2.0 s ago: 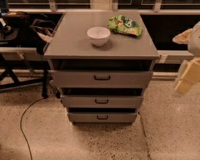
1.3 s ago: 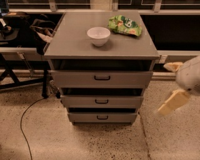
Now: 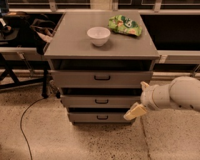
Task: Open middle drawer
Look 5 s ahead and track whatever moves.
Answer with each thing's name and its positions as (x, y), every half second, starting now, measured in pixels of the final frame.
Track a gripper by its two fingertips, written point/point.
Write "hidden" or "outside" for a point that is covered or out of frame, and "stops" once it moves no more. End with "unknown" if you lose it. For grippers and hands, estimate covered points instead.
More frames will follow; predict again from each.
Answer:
robot gripper: (142, 82)/(125, 118) (135, 90)/(126, 109) (130, 100)/(129, 102) (130, 105)/(129, 107) (129, 108)/(128, 110) (128, 107)/(127, 109) (125, 105)/(125, 107) (126, 104)/(125, 106) (126, 103)/(126, 105) (126, 102)/(125, 103) (127, 100)/(126, 101)

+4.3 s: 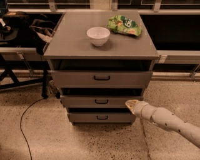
robot gripper: (126, 102)/(126, 103) (127, 101)/(126, 102) (127, 97)/(127, 99) (128, 94)/(127, 96) (127, 92)/(127, 93) (127, 91)/(126, 92) (126, 91)/(125, 92) (125, 91)/(125, 92) (125, 92)/(124, 93) (125, 92)/(124, 94) (126, 94)/(126, 95)

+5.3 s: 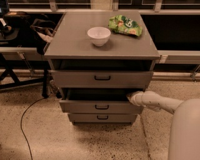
robot gripper: (127, 95)/(127, 96) (130, 100)/(130, 101) (132, 105)/(133, 107) (130, 101)/(131, 102) (128, 98)/(129, 99) (127, 100)/(128, 101) (127, 101)/(128, 102) (126, 101)/(127, 103) (126, 101)/(127, 103) (126, 102)/(127, 104) (127, 103)/(127, 105)

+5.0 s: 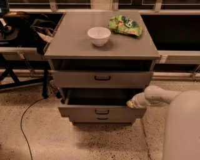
gray drawer with black handle: (102, 104) (102, 104) (102, 104) (102, 104) (102, 104) (102, 106) (102, 109) stops
robot gripper: (127, 103)/(127, 105) (124, 99)/(125, 101) (121, 96)/(122, 98) (120, 97)/(121, 99) (121, 102)/(122, 103) (125, 106)/(126, 108) (126, 109)/(127, 111) (126, 109)/(127, 111) (128, 111)/(129, 112) (127, 111)/(128, 113) (125, 112)/(126, 113)

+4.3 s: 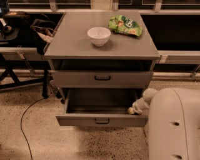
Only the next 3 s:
gray drawer with black handle: (102, 109) (102, 109) (102, 110) (102, 112) (102, 113) stops
robot gripper: (128, 111)/(129, 112) (126, 111)/(127, 113) (125, 113)/(127, 115) (126, 116)/(128, 118) (128, 117)/(129, 118) (130, 114)/(131, 116) (133, 109)/(134, 112)

